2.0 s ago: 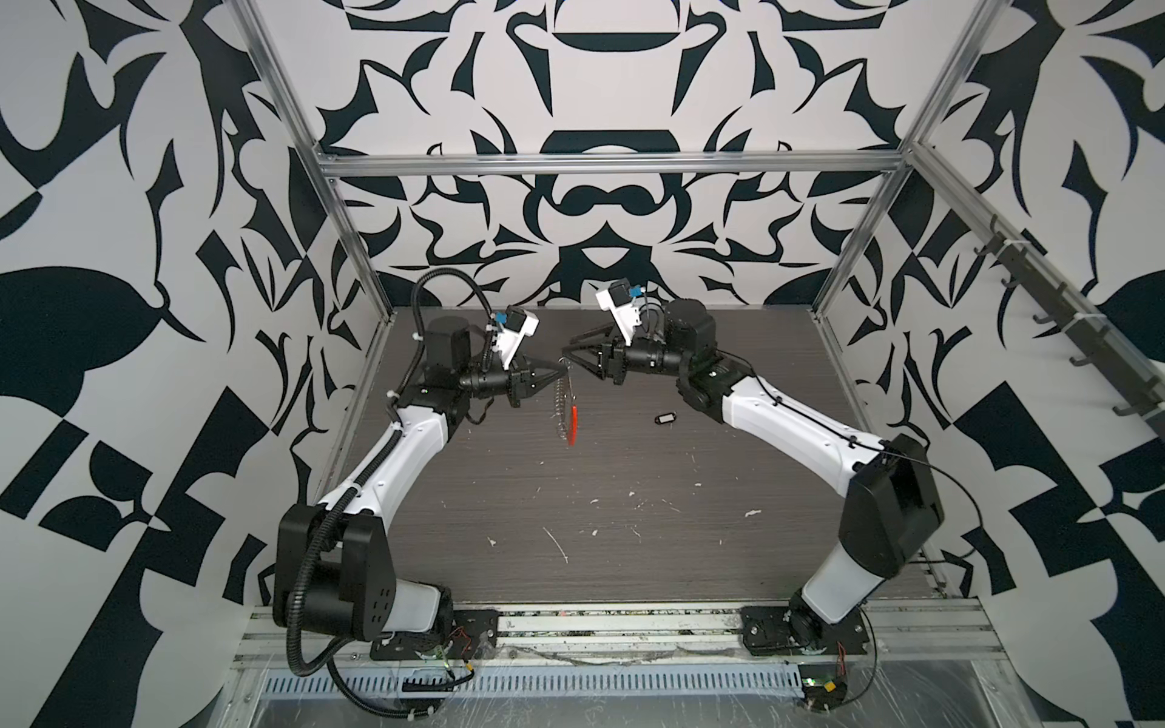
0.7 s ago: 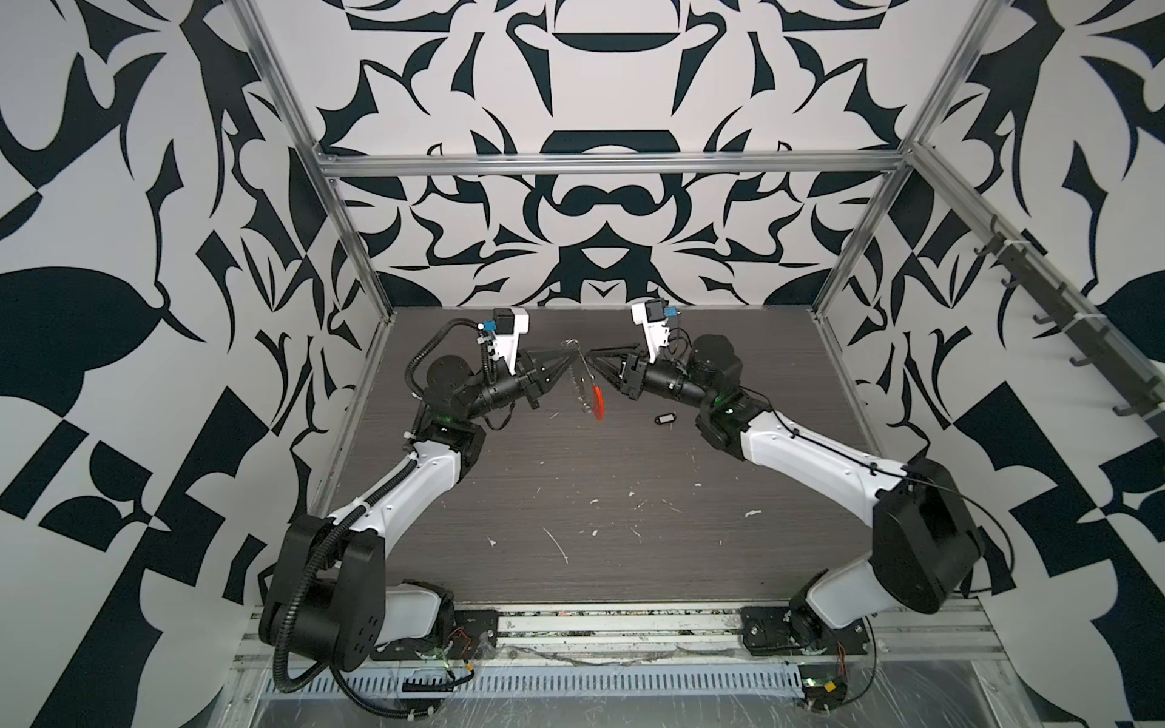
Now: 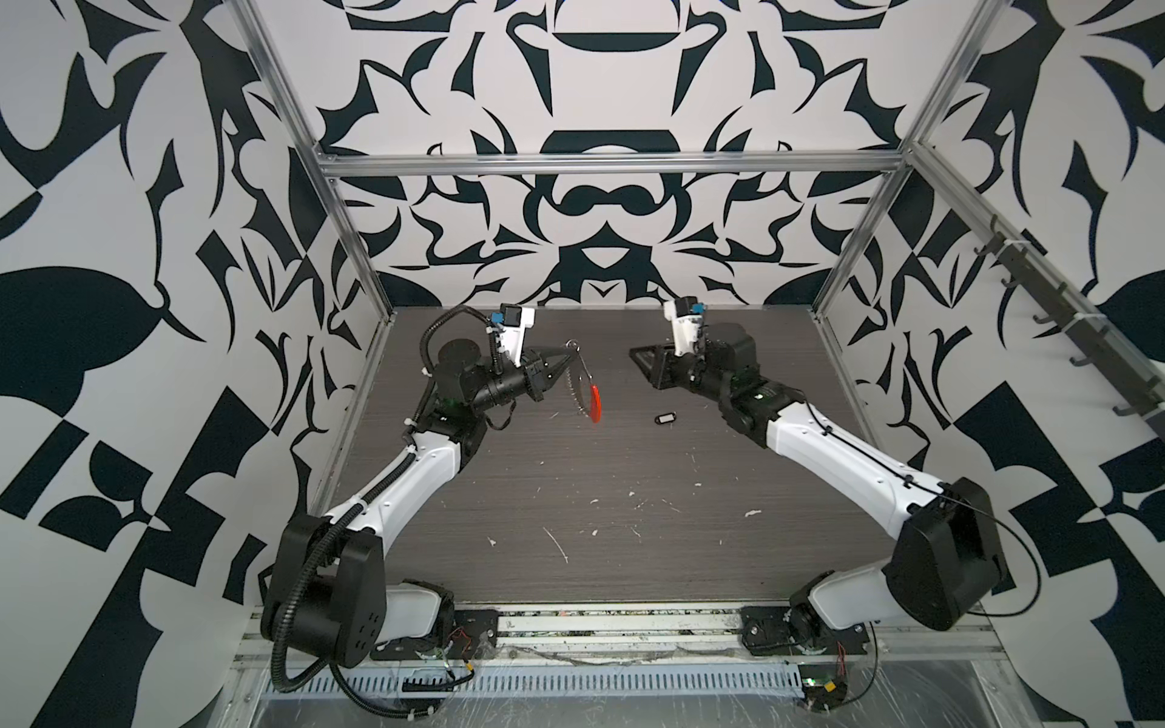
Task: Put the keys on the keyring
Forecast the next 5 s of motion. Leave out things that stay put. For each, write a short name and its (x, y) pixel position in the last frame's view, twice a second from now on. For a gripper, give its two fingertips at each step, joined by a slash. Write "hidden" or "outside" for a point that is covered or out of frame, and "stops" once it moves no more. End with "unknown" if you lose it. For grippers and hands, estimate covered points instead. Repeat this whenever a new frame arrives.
large metal keyring with red grip: (582, 382) (575, 389) (577, 395) (577, 398) (579, 399) (580, 396) (579, 393) (580, 393) (581, 393) (584, 395) (592, 407)
robot's left gripper: (575, 350)/(575, 350) (567, 359)/(567, 359) (569, 364)/(569, 364) (571, 366)/(571, 366) (571, 366)/(571, 366) (572, 366)/(572, 366) (573, 361)/(573, 361) (573, 361)/(573, 361) (574, 362)/(574, 362) (574, 362)/(574, 362) (588, 371)/(588, 371)
robot's right gripper: (637, 351)/(646, 350) (669, 414)/(679, 416) (665, 409)/(677, 409) (660, 415)/(674, 414) (664, 415)/(668, 414) (668, 417)/(670, 417) (667, 417)/(676, 417) (670, 425)/(678, 425) (669, 422)/(675, 422) (671, 423)/(671, 423) (685, 375)/(685, 375)

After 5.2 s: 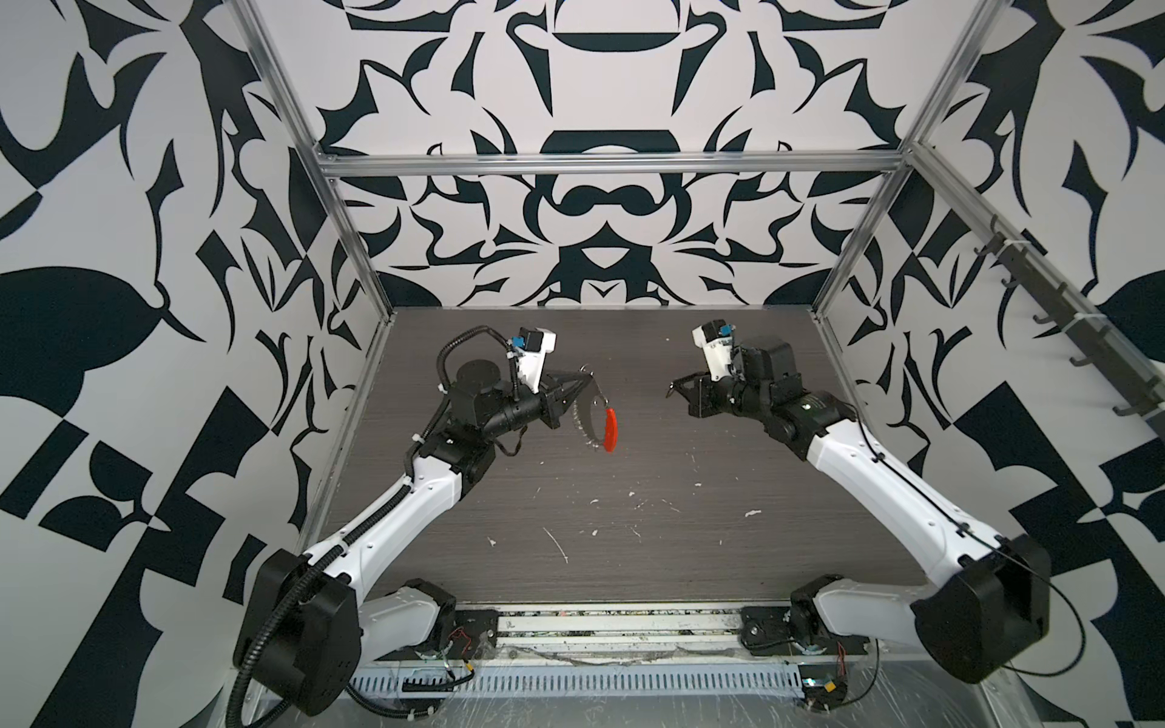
small key with black tag: (670, 391) (624, 413) (608, 393) (601, 386) stops
robot's right gripper: (674, 385)/(674, 385) (629, 400)/(629, 400) (607, 383)/(607, 383) (603, 374)/(603, 374) (598, 369)/(598, 369) (593, 364)/(593, 364) (591, 365)/(591, 365) (593, 363)/(593, 363) (596, 366)/(596, 366) (606, 378)/(606, 378) (605, 369)/(605, 369)

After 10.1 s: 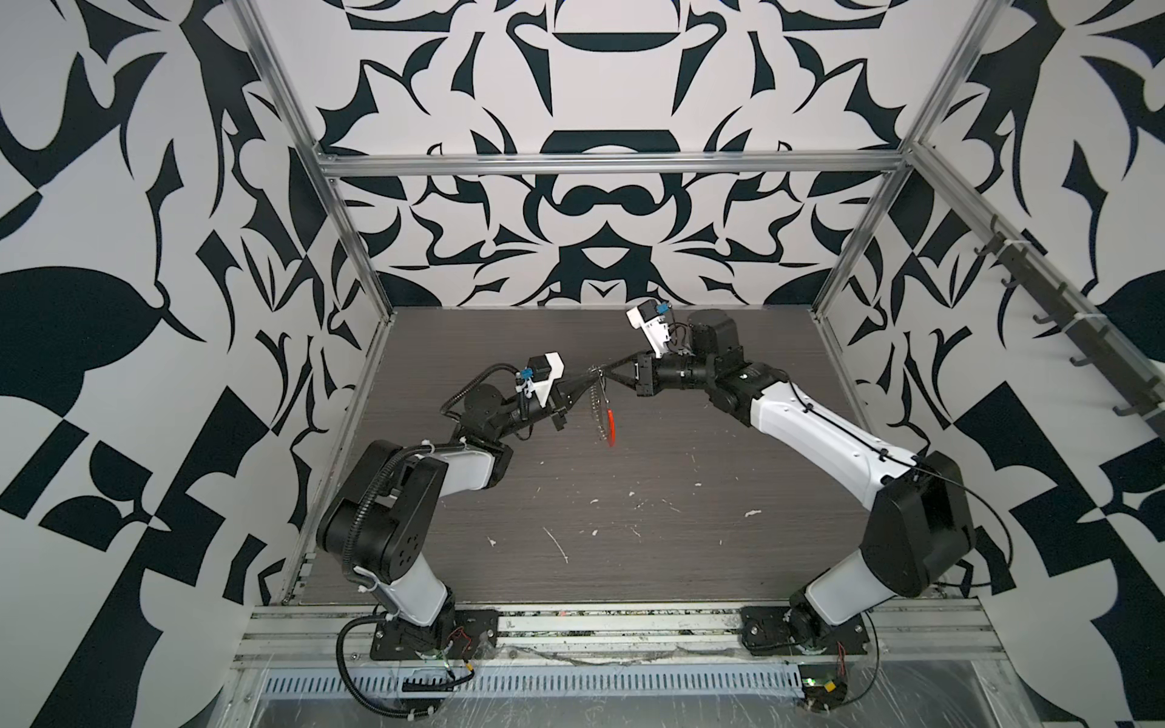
large metal keyring with red grip: (603, 408) (609, 403) (604, 404) (604, 401) (603, 396) (603, 395) (604, 394) (607, 392) (609, 390) (611, 385) (613, 379)
small key with black tag: (604, 382) (612, 375) (614, 380) (610, 383) (610, 378) (610, 377) (611, 375) (612, 372) (613, 368) (616, 361) (619, 353)
robot's left gripper: (597, 375)/(597, 375) (602, 373)/(602, 373) (598, 369)/(598, 369) (599, 369)/(599, 369) (599, 366)/(599, 366) (599, 366)/(599, 366) (599, 367)/(599, 367) (599, 366)/(599, 366) (604, 357)/(604, 357) (606, 357)/(606, 357) (603, 338)/(603, 338)
robot's right gripper: (604, 371)/(604, 371) (612, 367)/(612, 367) (613, 371)/(613, 371) (605, 372)/(605, 372) (604, 364)/(604, 364) (604, 363)/(604, 363) (606, 362)/(606, 362) (611, 364)/(611, 364) (615, 363)/(620, 363) (638, 343)/(647, 341) (621, 332)/(628, 327)

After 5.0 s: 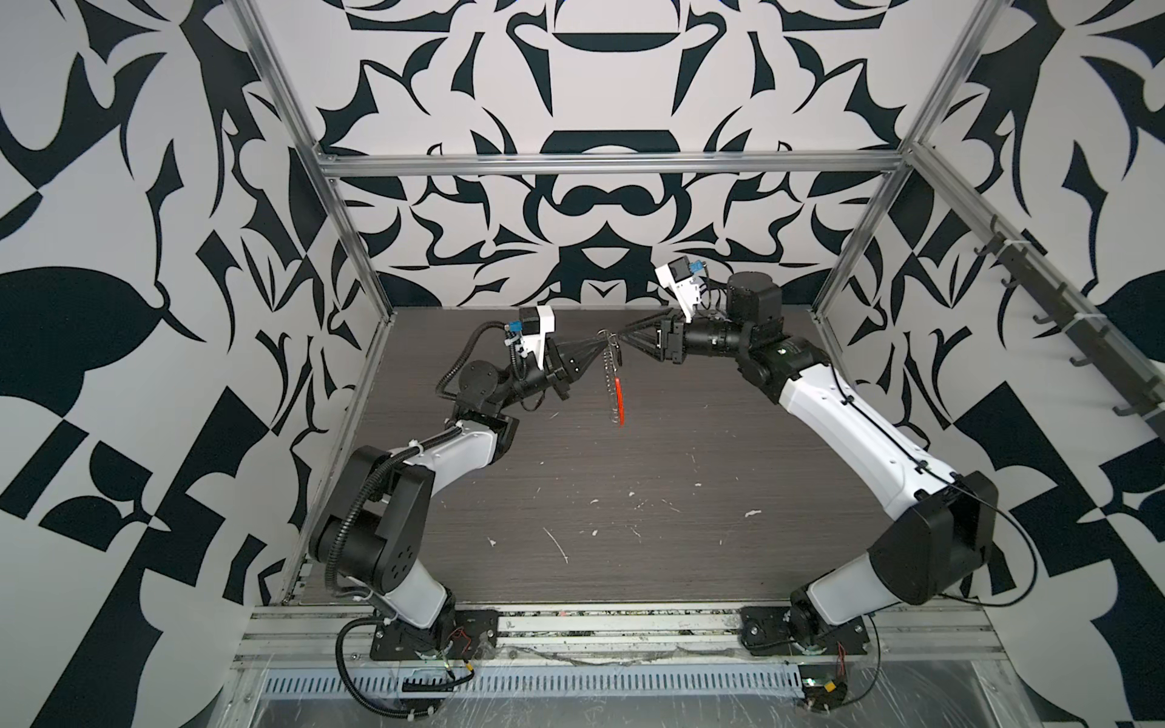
large metal keyring with red grip: (613, 379) (612, 369) (612, 371) (613, 368) (608, 373) (593, 384) (589, 395) stops
small key with black tag: (619, 353) (617, 349) (617, 349) (613, 349) (615, 355) (616, 365) (613, 374) stops
robot's left gripper: (603, 338)/(603, 338) (603, 335)/(603, 335) (604, 336)/(604, 336) (603, 334)/(603, 334) (593, 331)/(596, 336) (589, 339)/(591, 343) (588, 356)/(589, 362) (589, 353)/(590, 361) (591, 361)/(591, 364) (590, 363)/(590, 363) (591, 352)/(591, 352)
robot's right gripper: (621, 332)/(628, 327) (608, 332)/(613, 327) (605, 332)/(607, 330) (605, 329)/(605, 329) (607, 333)/(607, 333) (609, 348)/(609, 348) (601, 357)/(601, 357) (595, 361)/(596, 361) (594, 362)/(594, 361) (594, 359)/(596, 356) (612, 338)/(617, 333)

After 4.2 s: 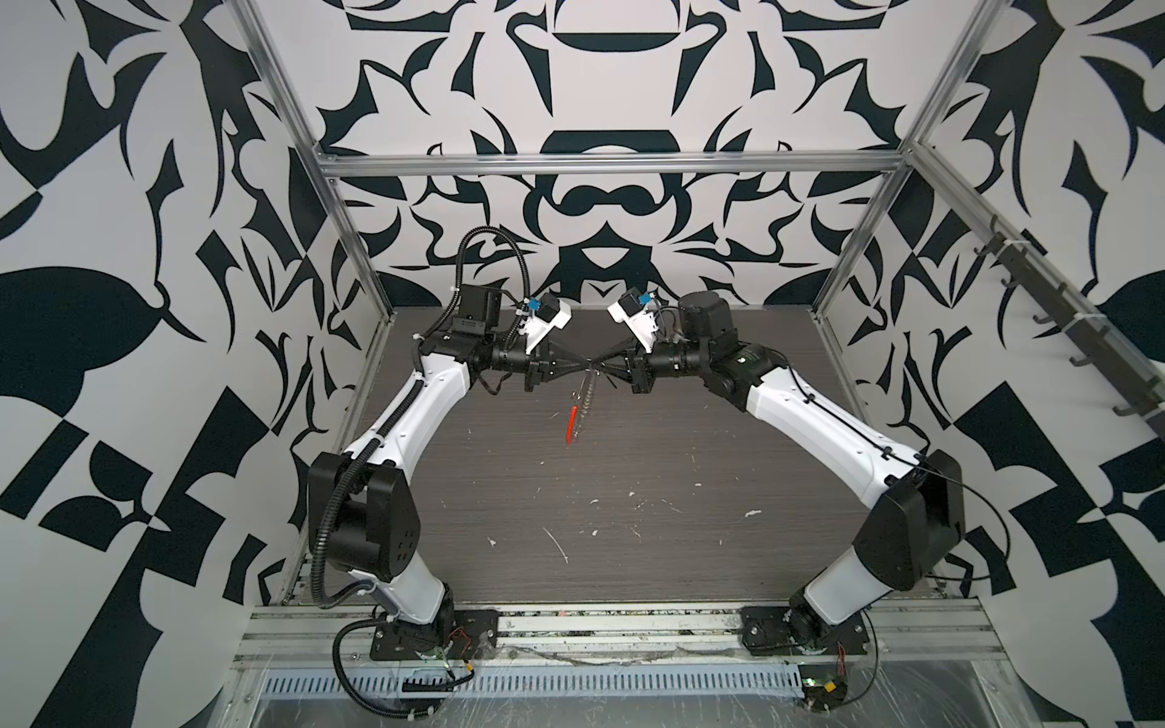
large metal keyring with red grip: (581, 404) (582, 399) (584, 394) (586, 389) (591, 389) (595, 385) (594, 371) (561, 353) (588, 361) (599, 367) (601, 368)
small key with black tag: (608, 379) (607, 373) (606, 368) (604, 362) (603, 362) (603, 360) (600, 347) (590, 334) (603, 341) stops
robot's left gripper: (590, 364)/(590, 364) (591, 367)/(591, 367) (591, 348)/(591, 348) (591, 348)/(591, 348) (591, 347)/(591, 347) (591, 344)/(591, 344) (594, 327)/(594, 327) (589, 316)/(589, 316) (595, 321)/(595, 321) stops
robot's right gripper: (593, 363)/(593, 363) (603, 347)/(609, 342) (610, 342)/(614, 337) (608, 342)/(612, 337) (604, 346)/(606, 343) (604, 346)/(604, 346) (600, 335)/(600, 335) (585, 329)/(584, 330) (602, 337)/(604, 337) (614, 347)/(618, 345) (617, 333)/(623, 329)

